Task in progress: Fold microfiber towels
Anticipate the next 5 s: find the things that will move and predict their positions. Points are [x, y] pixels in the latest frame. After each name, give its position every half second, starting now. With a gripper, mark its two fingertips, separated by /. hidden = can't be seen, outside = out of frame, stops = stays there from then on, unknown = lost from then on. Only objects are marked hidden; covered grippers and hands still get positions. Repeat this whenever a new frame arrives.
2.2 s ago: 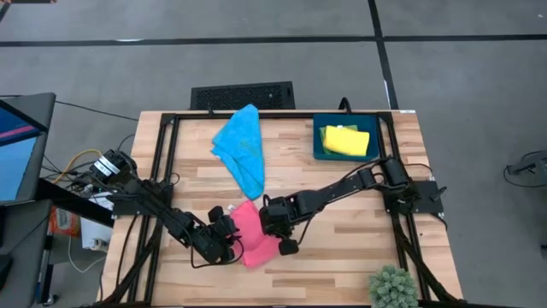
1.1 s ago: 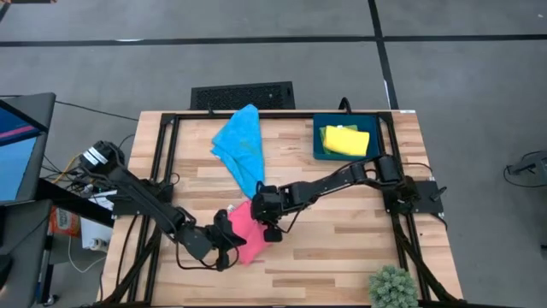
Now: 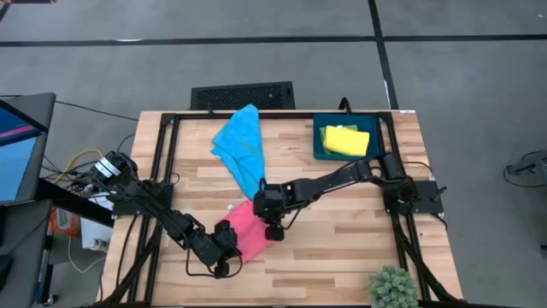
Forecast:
robot's left gripper: [242, 254]/[242, 254] [241, 255]/[241, 255] [243, 255]/[243, 255] [248, 253]/[248, 253] [244, 256]/[244, 256] [244, 256]/[244, 256] [241, 253]/[241, 253] [243, 248]/[243, 248] [241, 249]/[241, 249] [235, 240]/[235, 240] [216, 220]/[222, 225]
robot's right gripper: [264, 220]/[264, 218] [259, 227]/[259, 224] [256, 227]/[256, 224] [257, 224]/[257, 221] [259, 216]/[260, 214] [257, 242]/[257, 239] [261, 237]/[260, 234] [258, 231]/[258, 229] [261, 231]/[260, 228] [255, 211]/[256, 208] [251, 206]/[255, 194]

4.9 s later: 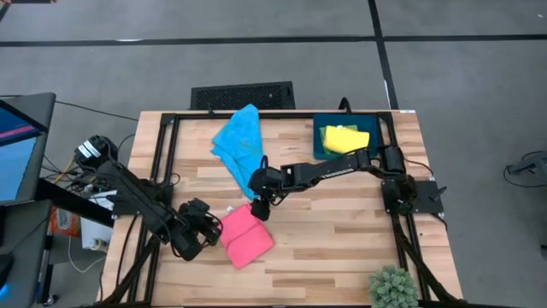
pink microfiber towel: [244, 235] [244, 235] [244, 235] [245, 235] [247, 237] [250, 238] [251, 236] [252, 236] [252, 240] [251, 247] [252, 251]
robot's left gripper: [214, 218]/[219, 222] [214, 221]/[222, 226] [216, 220]/[223, 224] [221, 220]/[221, 221] [228, 225]/[228, 225] [229, 221]/[229, 221] [229, 218]/[229, 218] [231, 216]/[231, 216] [239, 228]/[239, 228] [240, 242]/[240, 242] [242, 256]/[242, 256]
robot's right gripper: [251, 205]/[255, 194] [252, 208]/[256, 197] [249, 211]/[253, 201] [249, 209]/[252, 201] [251, 213]/[254, 205] [252, 216]/[255, 207] [254, 210]/[255, 210] [256, 210]/[257, 210] [261, 222]/[262, 221] [265, 233]/[265, 232] [266, 238]/[267, 236]

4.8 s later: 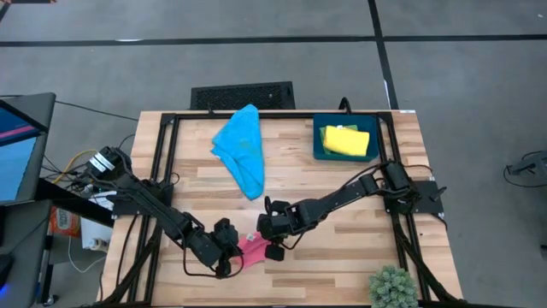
pink microfiber towel: [251, 250] [252, 253] [254, 257] [257, 261] [260, 265] [262, 268] [261, 270] stops
robot's left gripper: [243, 254]/[243, 254] [244, 259]/[244, 259] [247, 268]/[247, 268] [251, 275]/[251, 275] [254, 278]/[254, 278] [254, 286]/[253, 290] [253, 279]/[250, 290] [239, 250]/[238, 260] [237, 248]/[238, 262] [235, 247]/[235, 261] [240, 245]/[241, 259]
robot's right gripper: [266, 236]/[266, 234] [266, 239]/[266, 234] [265, 235]/[266, 230] [262, 251]/[263, 245] [265, 257]/[266, 251] [269, 257]/[270, 251] [271, 262]/[271, 256] [263, 288]/[262, 280] [255, 300]/[251, 284] [254, 294]/[251, 283] [256, 296]/[256, 295]

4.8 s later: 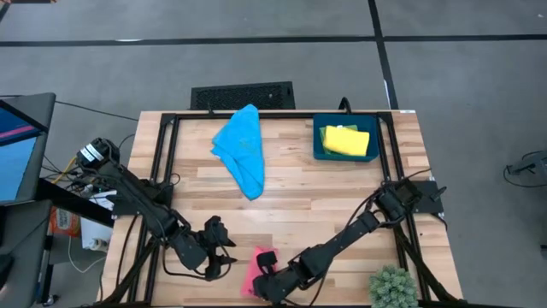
pink microfiber towel: [259, 273] [263, 276] [267, 280] [270, 280] [273, 280] [276, 281] [278, 278] [279, 276] [283, 260] [282, 250] [283, 248]
robot's left gripper: [236, 246]/[237, 260] [249, 257]/[250, 270] [262, 282]/[261, 293] [267, 275]/[267, 283] [269, 277]/[270, 284] [272, 273]/[272, 281] [273, 274]/[274, 281] [275, 268]/[276, 275] [278, 250]/[278, 256] [282, 238]/[283, 245] [281, 233]/[281, 243]
robot's right gripper: [255, 294]/[255, 293] [269, 290]/[268, 289] [277, 293]/[277, 291] [281, 298]/[281, 296] [282, 295]/[281, 293] [290, 300]/[289, 295] [280, 303]/[280, 297] [288, 302]/[288, 298] [287, 289]/[287, 285] [296, 285]/[296, 281] [285, 267]/[286, 264]

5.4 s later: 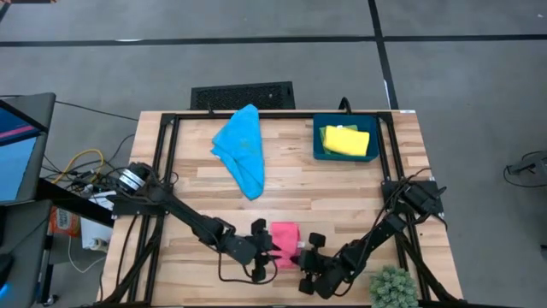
pink microfiber towel: [285, 246] [284, 247] [283, 247] [280, 246] [276, 242] [275, 241] [275, 242] [275, 243] [275, 244] [277, 241] [273, 222]
robot's left gripper: [281, 250]/[282, 257] [281, 259]/[281, 263] [276, 264]/[276, 267] [277, 264]/[277, 267] [268, 255]/[268, 258] [274, 252]/[274, 255] [276, 259]/[276, 262] [274, 261]/[274, 264] [253, 256]/[252, 265] [228, 238]/[229, 247] [218, 226]/[219, 235]
robot's right gripper: [291, 259]/[292, 258] [288, 260]/[288, 259] [291, 259]/[291, 258] [280, 264]/[280, 263] [278, 257]/[278, 256] [273, 239]/[273, 238] [274, 236]/[274, 235] [277, 216]/[278, 213] [270, 227]/[273, 211] [280, 231]/[282, 217] [277, 220]/[277, 220]

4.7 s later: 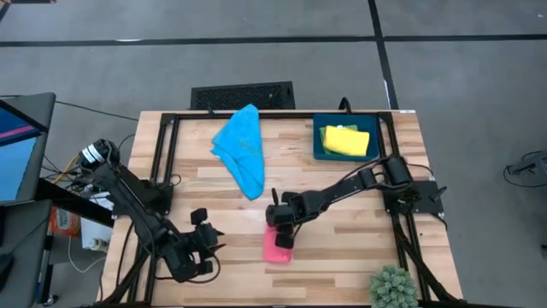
pink microfiber towel: [278, 240] [270, 210] [297, 145] [327, 129] [340, 138] stops
robot's left gripper: [225, 235]/[226, 244] [214, 219]/[215, 226] [209, 215]/[209, 220] [207, 207]/[208, 212] [207, 205]/[209, 210] [208, 195]/[210, 200] [213, 177]/[218, 184] [213, 133]/[221, 137] [213, 135]/[221, 136] [219, 142]/[226, 142] [223, 135]/[224, 135]
robot's right gripper: [282, 229]/[282, 222] [275, 199]/[275, 198] [302, 134]/[302, 134] [338, 117]/[339, 116] [353, 140]/[355, 139] [350, 136]/[362, 135] [333, 112]/[342, 112] [307, 125]/[314, 122] [295, 130]/[302, 126] [296, 128]/[303, 124] [296, 133]/[303, 128]

